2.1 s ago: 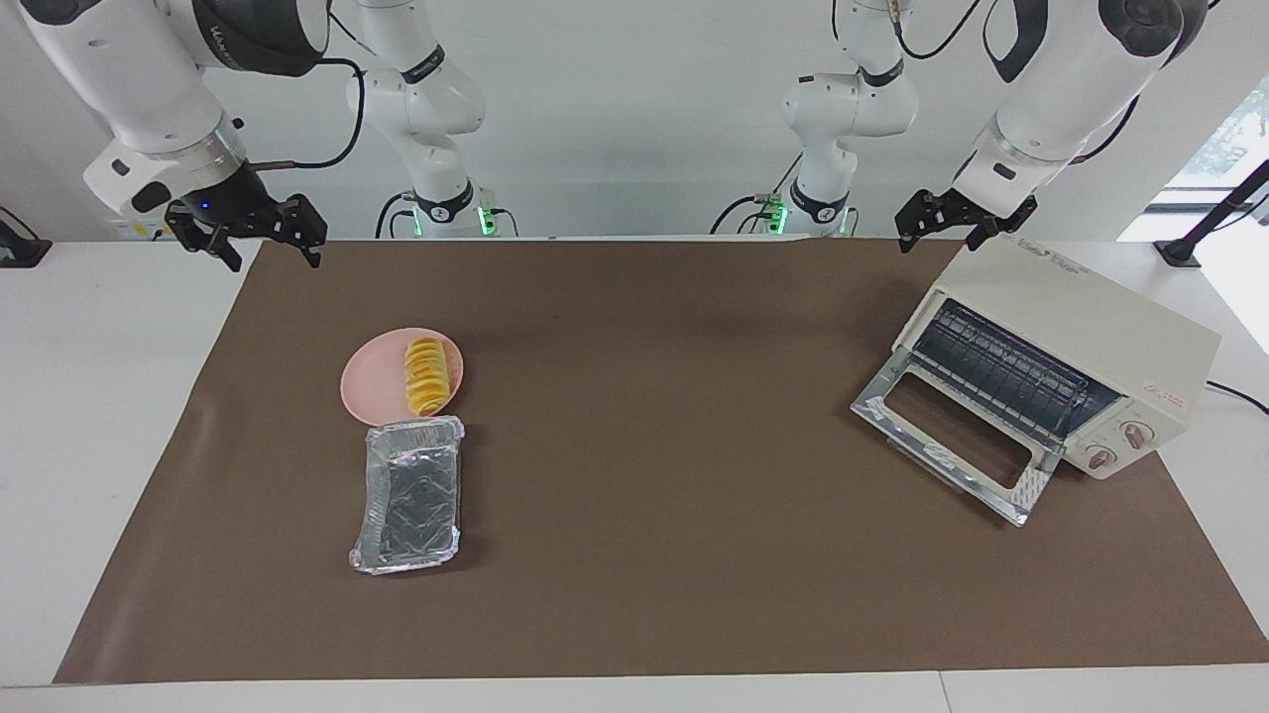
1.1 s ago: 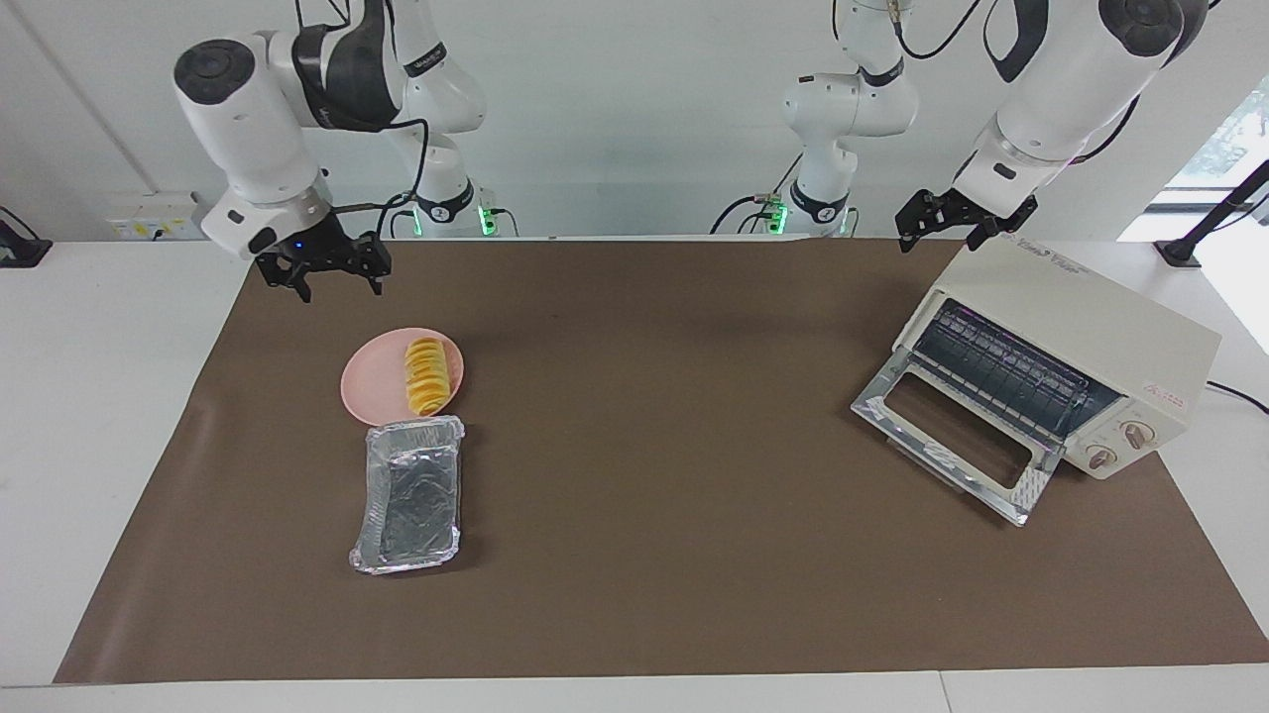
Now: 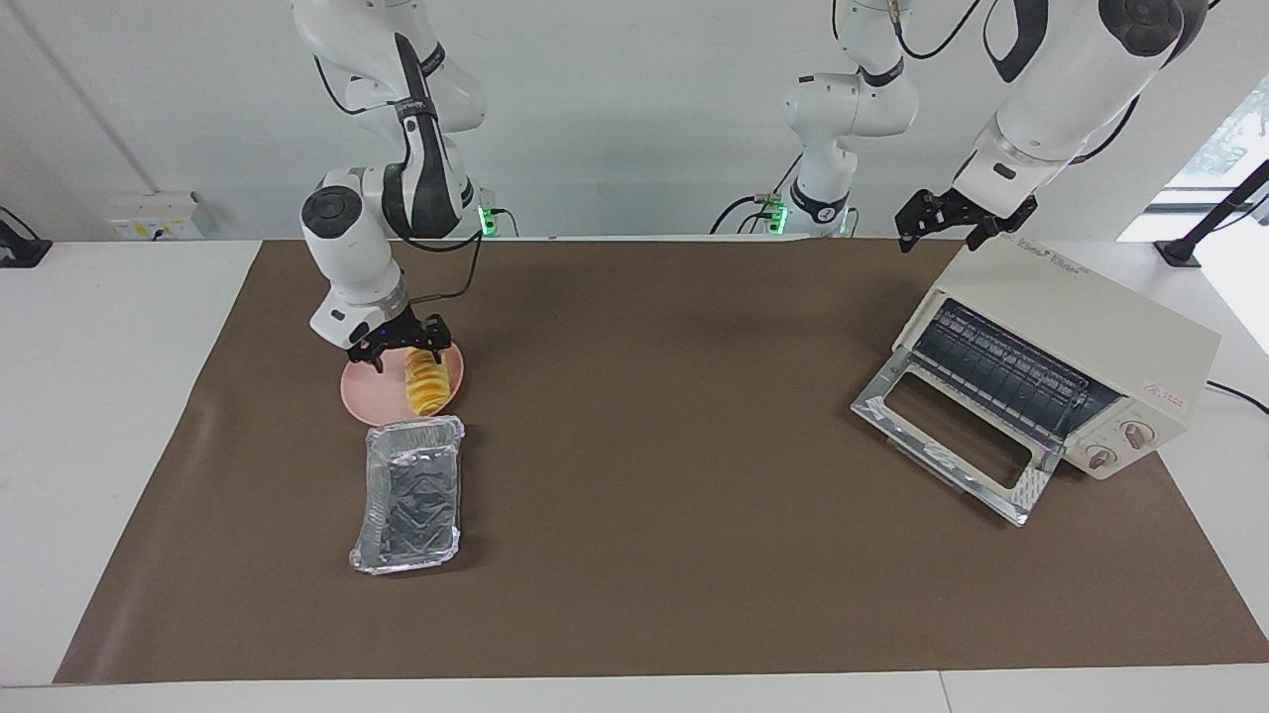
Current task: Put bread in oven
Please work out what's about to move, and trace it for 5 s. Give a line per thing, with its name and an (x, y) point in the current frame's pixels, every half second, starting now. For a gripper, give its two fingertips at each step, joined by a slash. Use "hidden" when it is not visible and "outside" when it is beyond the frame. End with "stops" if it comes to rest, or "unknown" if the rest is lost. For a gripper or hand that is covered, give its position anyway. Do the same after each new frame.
yellow ridged bread: (426, 374) (426, 374) (424, 376) (431, 376) (419, 370) (406, 417) (405, 494) (419, 507) stops
robot's right gripper: (384, 371)/(437, 363) (387, 377)/(440, 369) (411, 379)/(440, 375) (433, 378)/(442, 377) (409, 360)/(416, 359) (381, 410)/(388, 409) (397, 492)/(404, 491) (407, 504)/(419, 501) (351, 487)/(413, 476) (324, 499)/(388, 487) (346, 502)/(391, 493)

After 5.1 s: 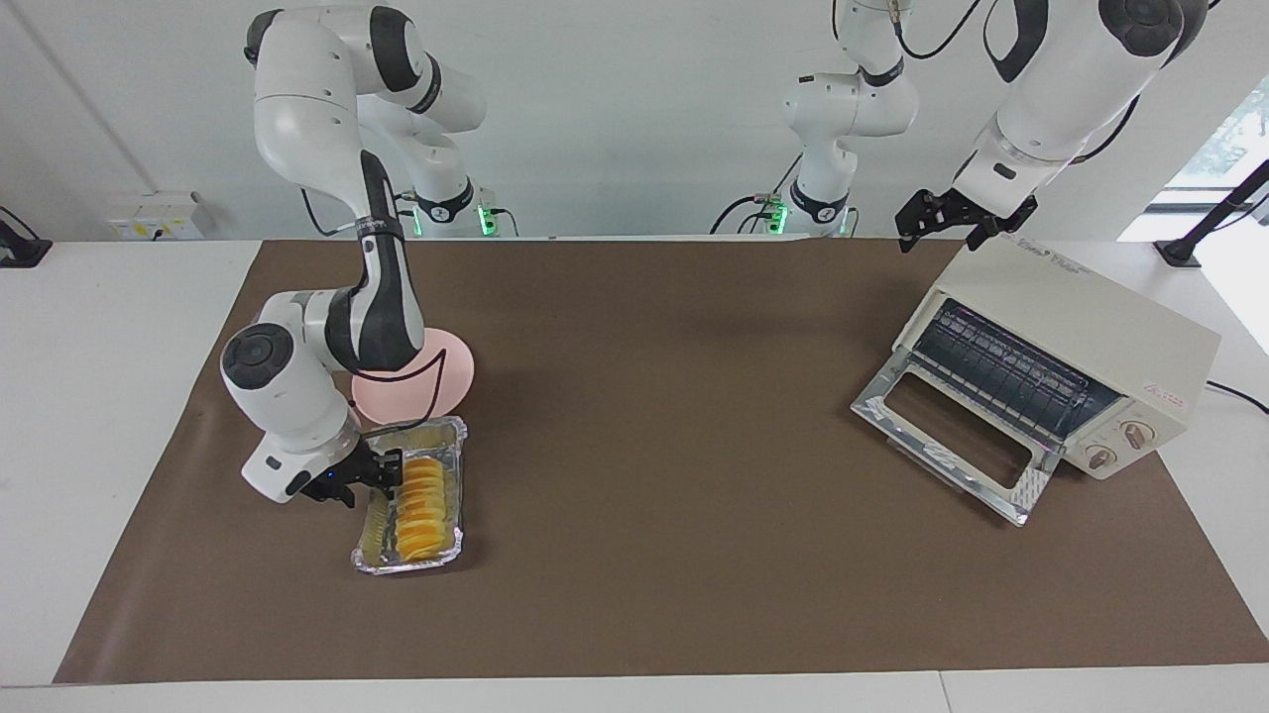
yellow ridged bread: (420, 509) (424, 486) (459, 462) (589, 433) (690, 413) stops
aluminium foil tray: (412, 495) (420, 474) (460, 450) (595, 421) (699, 401) stops
robot's left gripper: (909, 247)/(970, 245) (909, 247)/(970, 245) (909, 247)/(970, 245) (909, 247)/(970, 245) (909, 247)/(970, 245) (909, 247)/(970, 245) (914, 256)/(976, 254) (841, 276)/(906, 277) (662, 372)/(719, 370) (623, 394)/(676, 390) (635, 408)/(654, 406)
robot's right gripper: (350, 502)/(389, 494) (375, 498)/(376, 498) (407, 437)/(408, 437) (598, 371)/(599, 371) (659, 404)/(660, 404) (643, 404)/(666, 404) (520, 390)/(581, 398) (361, 366)/(428, 361) (271, 298)/(344, 287) (250, 258)/(325, 252) (257, 259)/(331, 254)

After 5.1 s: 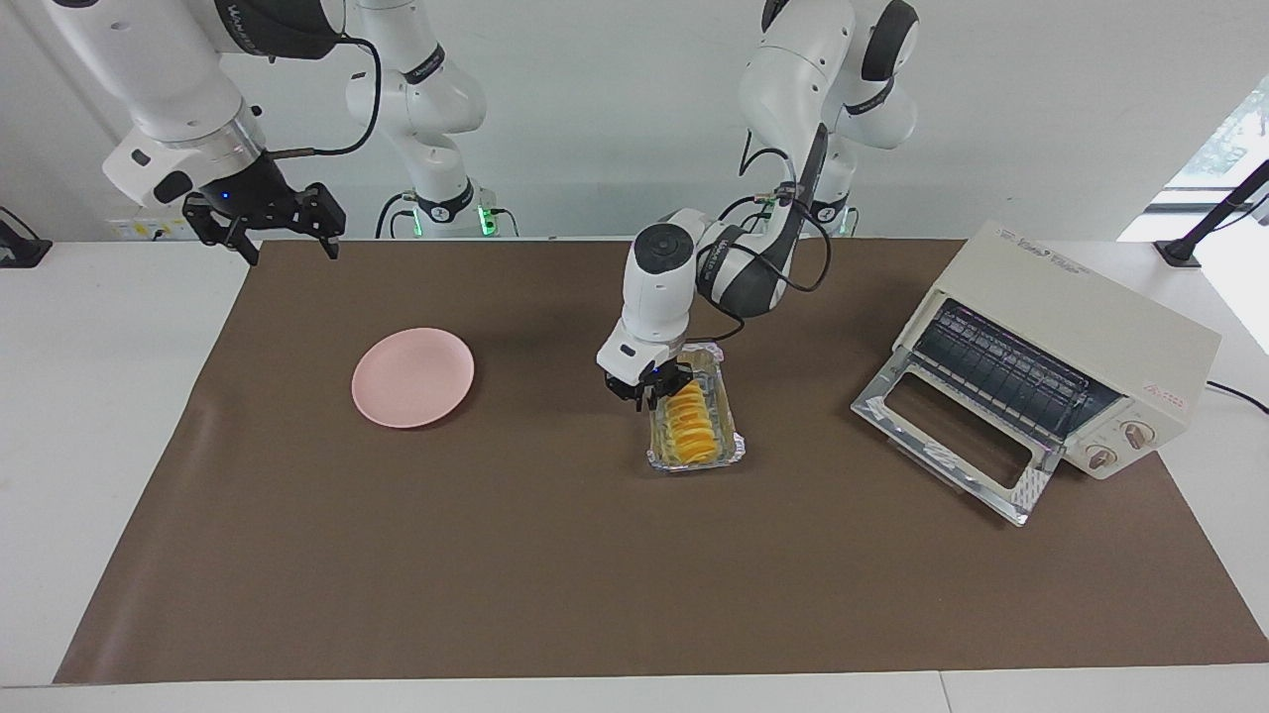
yellow ridged bread: (688, 422) (688, 422) (721, 426) (955, 429) (988, 407) (1011, 390) stops
aluminium foil tray: (692, 408) (694, 408) (729, 414) (949, 413) (991, 397) (1013, 384) stops
robot's left gripper: (637, 409)/(652, 407) (647, 409)/(648, 409) (681, 413)/(682, 412) (903, 433)/(904, 433) (955, 419)/(956, 418) (985, 401)/(986, 400) (989, 390)/(990, 389) (991, 404)/(1006, 385) (997, 407)/(1045, 372) (1002, 313)/(1063, 299) (974, 292)/(1036, 285)

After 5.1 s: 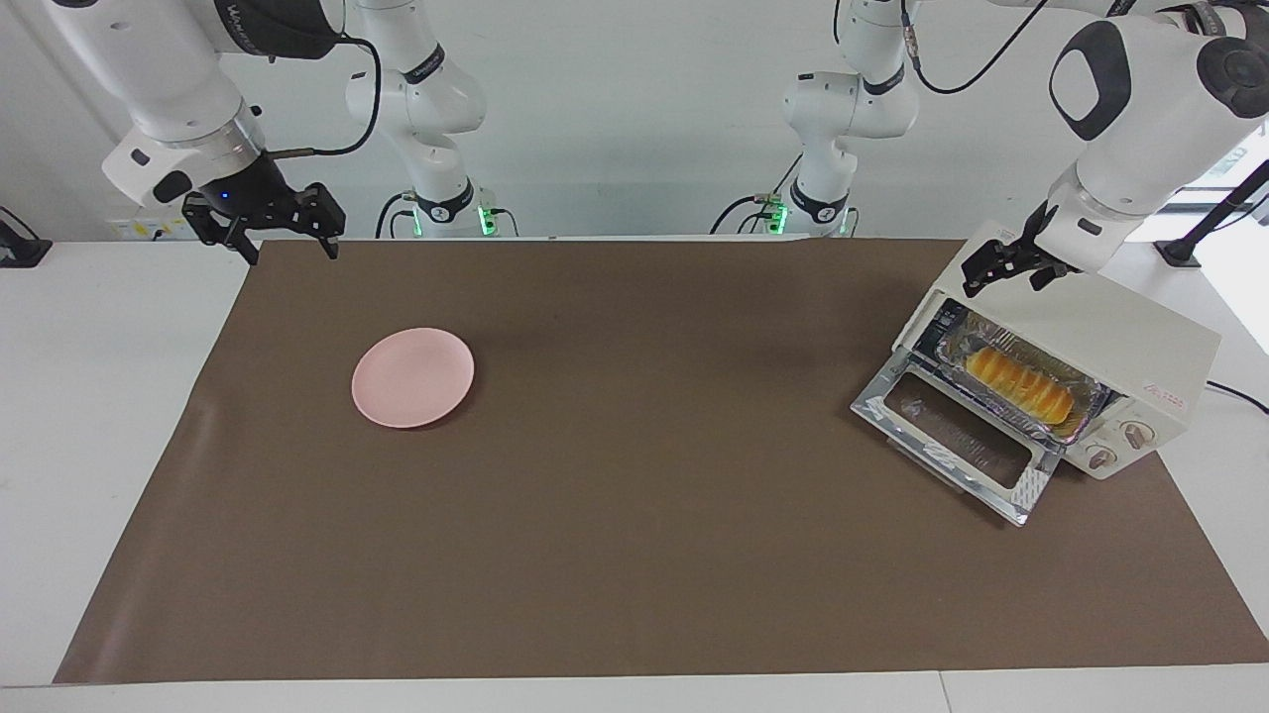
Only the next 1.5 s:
robot's left gripper: (971, 289)/(1032, 283) (960, 276)/(1022, 271) (943, 268)/(1005, 265) (944, 267)/(1007, 265)

